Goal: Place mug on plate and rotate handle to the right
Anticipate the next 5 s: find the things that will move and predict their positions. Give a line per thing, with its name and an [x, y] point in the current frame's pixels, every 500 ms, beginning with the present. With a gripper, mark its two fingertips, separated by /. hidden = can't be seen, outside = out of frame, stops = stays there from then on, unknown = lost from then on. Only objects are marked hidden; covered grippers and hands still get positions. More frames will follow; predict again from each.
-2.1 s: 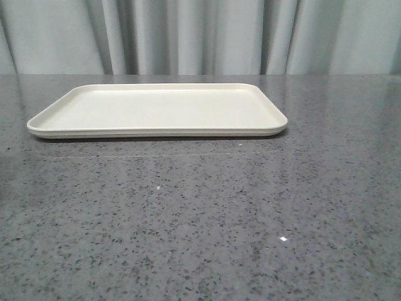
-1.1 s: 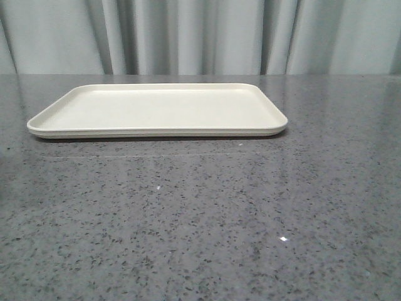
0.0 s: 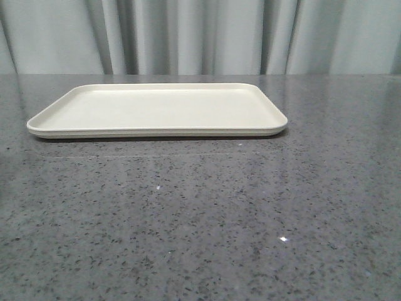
white smiley mug with black handle: hidden hidden hidden hidden hidden hidden hidden [6, 15] [90, 31] [156, 55] [161, 77]
left gripper: outside outside outside outside outside outside outside outside outside [115, 42]/[124, 40] [123, 65]/[132, 62]

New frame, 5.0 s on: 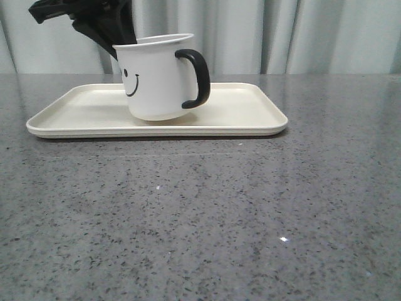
white smiley mug with black handle: [161, 77] [163, 80] [164, 83] [166, 86] stops
left gripper: [123, 65]/[132, 62] [118, 69]/[137, 64] [114, 74]/[142, 65] [110, 78]/[147, 67] [100, 40]/[143, 31] outside outside outside outside outside outside

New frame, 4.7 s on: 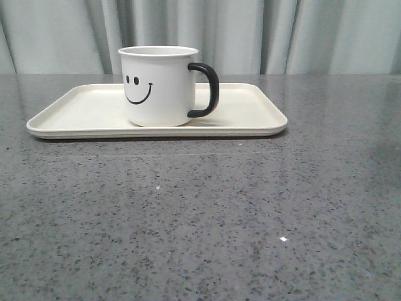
white smiley mug with black handle: [166, 86] [166, 86] [166, 86] [166, 86] [168, 85] [173, 67] [179, 56] [176, 65] [172, 78] [172, 83] [171, 86]
right gripper: outside outside [175, 16]/[209, 21] [172, 44]/[206, 47] [179, 61]/[199, 62] [184, 45]/[194, 44] [184, 33]/[195, 30] [178, 43]/[189, 40] [174, 59]/[184, 55] [174, 65]/[184, 61] [167, 57]/[186, 51]

